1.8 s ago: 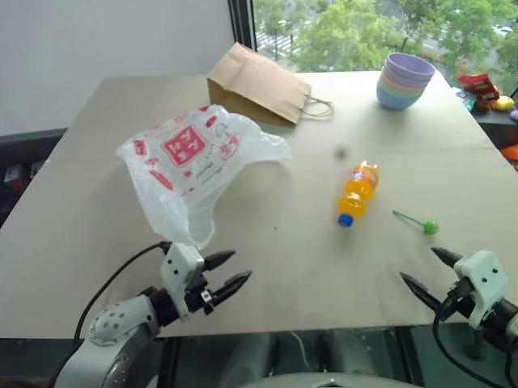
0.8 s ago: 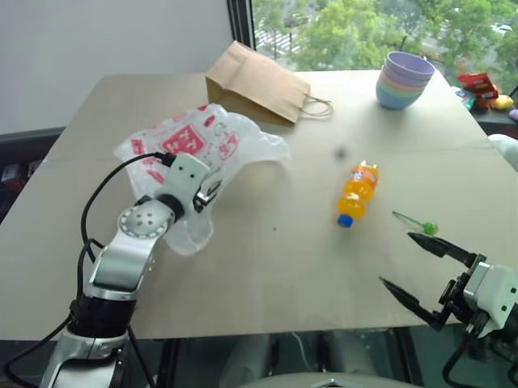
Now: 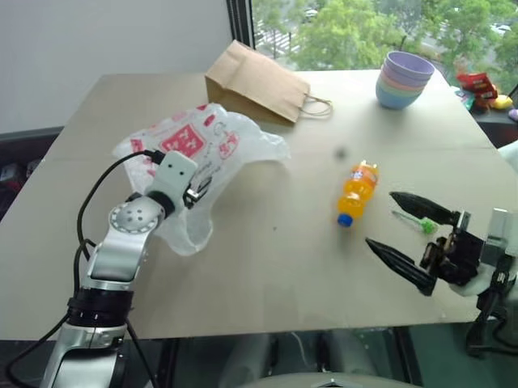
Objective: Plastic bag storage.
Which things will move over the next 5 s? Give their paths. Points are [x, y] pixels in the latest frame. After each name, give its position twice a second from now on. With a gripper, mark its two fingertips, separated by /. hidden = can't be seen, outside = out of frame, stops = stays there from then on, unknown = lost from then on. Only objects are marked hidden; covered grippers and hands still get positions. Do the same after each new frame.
white plastic bag with red print: [193, 166] [193, 166] [193, 166] [193, 166] [193, 166] [193, 166] [193, 166] [192, 165] [195, 163] [199, 161] [207, 160]
left gripper: [195, 167]/[212, 177] [189, 169]/[206, 179] [193, 174]/[210, 184] [200, 176]/[217, 186] [209, 176]/[227, 187] [217, 177]/[236, 188] [213, 178]/[233, 189] [208, 178]/[222, 188] [207, 162]/[215, 168] [207, 140]/[212, 143] [221, 127]/[225, 130]
right gripper: [365, 238]/[389, 192] [353, 242]/[376, 191] [370, 243]/[383, 191] [377, 242]/[386, 190] [377, 239]/[388, 188] [377, 235]/[389, 186] [377, 240]/[389, 191] [379, 246]/[391, 197] [382, 249]/[395, 201] [381, 239]/[399, 198] [362, 205]/[380, 183]

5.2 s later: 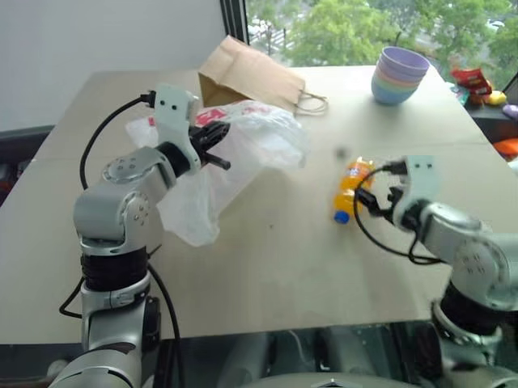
white plastic bag with red print: [210, 160] [205, 160] [199, 161] [199, 165] [213, 174] [217, 175] [220, 173] [226, 177] [231, 176] stops
orange soda bottle: [354, 190] [346, 188] [300, 198] [253, 166] [244, 160] [236, 168] hidden [174, 199] hidden hidden hidden
green lollipop: hidden hidden hidden [398, 211] [395, 209] [395, 209] [395, 209] hidden [417, 210] [383, 205] [265, 172]
left gripper: [226, 121]/[231, 124] [224, 124]/[228, 127] [219, 127]/[223, 129] [235, 133]/[239, 136] [240, 141]/[243, 145] [231, 149]/[234, 151] [231, 145]/[234, 147] [245, 150]/[248, 152] [248, 151]/[251, 153] [248, 149]/[251, 151] [253, 141]/[256, 144]
right gripper: [355, 191]/[372, 177] [329, 188]/[342, 176] [282, 200]/[291, 184] [233, 164]/[242, 154] [229, 158]/[236, 147] [222, 160]/[230, 150] [252, 182]/[263, 164] [342, 223]/[360, 192] [407, 235]/[423, 215] [389, 215]/[395, 208] [267, 179]/[272, 171]

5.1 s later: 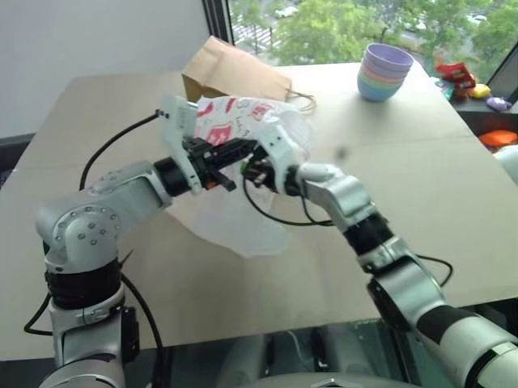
white plastic bag with red print: [231, 172] [226, 172] [226, 176] [225, 173] [223, 173] [223, 176] [224, 174] [218, 149] [206, 101] [243, 55] [274, 95]
orange soda bottle: hidden hidden hidden hidden hidden hidden hidden hidden [183, 175] [224, 139] [242, 154]
green lollipop: [241, 165] hidden [237, 160] [237, 160] hidden hidden hidden hidden [192, 138] hidden hidden
left gripper: [254, 139]/[257, 142] [245, 139]/[248, 142] [240, 146]/[244, 148] [240, 153]/[243, 156] [240, 195]/[246, 204] [238, 281]/[255, 307] [254, 264]/[280, 279] [232, 175]/[250, 179] [119, 33]/[125, 36] outside [186, 6]/[191, 9]
right gripper: [242, 172]/[247, 164] [259, 158]/[268, 146] [297, 150]/[310, 134] [306, 129]/[313, 119] [319, 119]/[323, 116] [319, 124]/[323, 121] [318, 127]/[322, 124] [317, 92]/[321, 89] [312, 0]/[315, 0] outside [387, 36]/[390, 32]

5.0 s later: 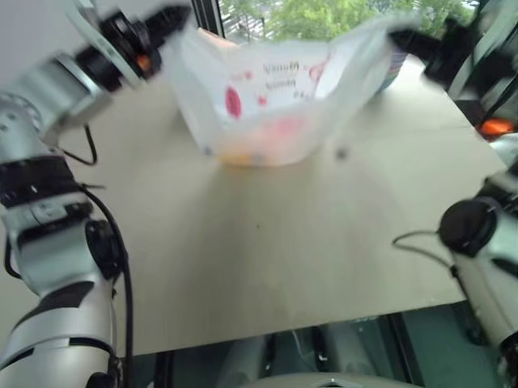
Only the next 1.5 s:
white plastic bag with red print: [274, 95] [275, 167] [285, 174] [289, 178]
orange soda bottle: [242, 154] [262, 150] [271, 150] [275, 150]
left gripper: [186, 6]/[191, 9] [198, 149]/[202, 150] [181, 195]/[202, 206] [165, 222]/[197, 239]
right gripper: [387, 36]/[390, 32] [363, 215]/[366, 213] [379, 240]/[395, 221] [389, 255]/[414, 224]

